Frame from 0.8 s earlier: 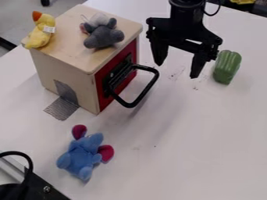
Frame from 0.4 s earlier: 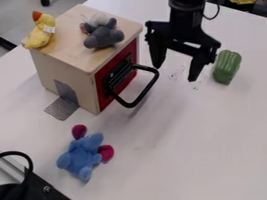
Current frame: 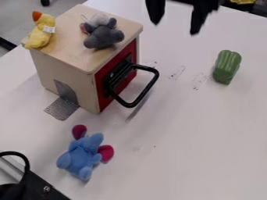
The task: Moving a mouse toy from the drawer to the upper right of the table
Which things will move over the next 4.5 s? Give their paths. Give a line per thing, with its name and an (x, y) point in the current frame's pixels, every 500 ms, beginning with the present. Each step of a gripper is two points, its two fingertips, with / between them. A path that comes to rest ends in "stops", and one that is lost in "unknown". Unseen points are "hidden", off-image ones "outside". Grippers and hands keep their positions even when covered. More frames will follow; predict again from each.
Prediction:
gray plush mouse: (101, 32) (101, 32) (101, 33) (101, 33) (99, 36) (114, 28) (142, 13) (168, 14) (186, 25) (190, 28)
black robot gripper: (156, 25)/(193, 35) (136, 24)/(171, 33) (115, 23)/(149, 30) (95, 22)/(127, 28) (89, 30)/(118, 37) (106, 25)/(131, 32) (136, 11)/(156, 16) (164, 11)/(180, 17) (181, 23)/(197, 27) (182, 27)/(201, 33)

